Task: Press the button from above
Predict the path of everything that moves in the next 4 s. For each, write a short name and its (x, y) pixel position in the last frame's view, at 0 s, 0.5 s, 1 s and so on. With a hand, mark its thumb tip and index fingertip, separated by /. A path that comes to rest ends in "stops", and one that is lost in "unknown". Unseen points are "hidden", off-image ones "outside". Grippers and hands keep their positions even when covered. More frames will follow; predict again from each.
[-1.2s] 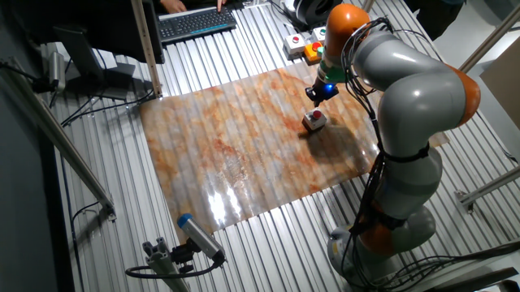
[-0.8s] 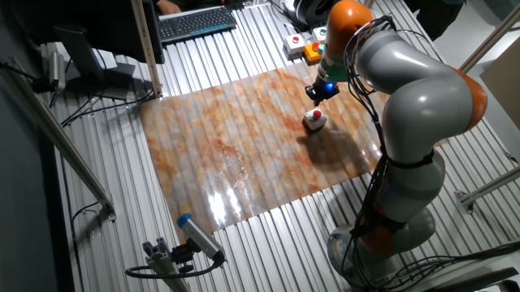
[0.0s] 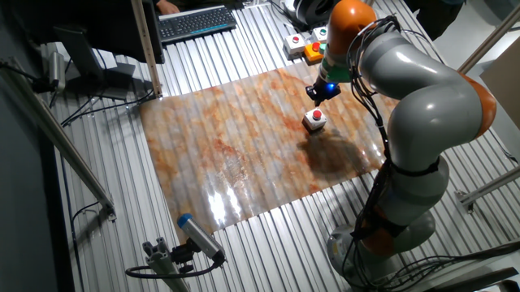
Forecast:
human hand on the left: (179, 11)/(174, 13) (179, 11)/(174, 13) (179, 11)/(174, 13) (179, 11)/(174, 13) (181, 10)/(176, 13) (187, 8)/(181, 11) outside outside (206, 2)/(201, 5)

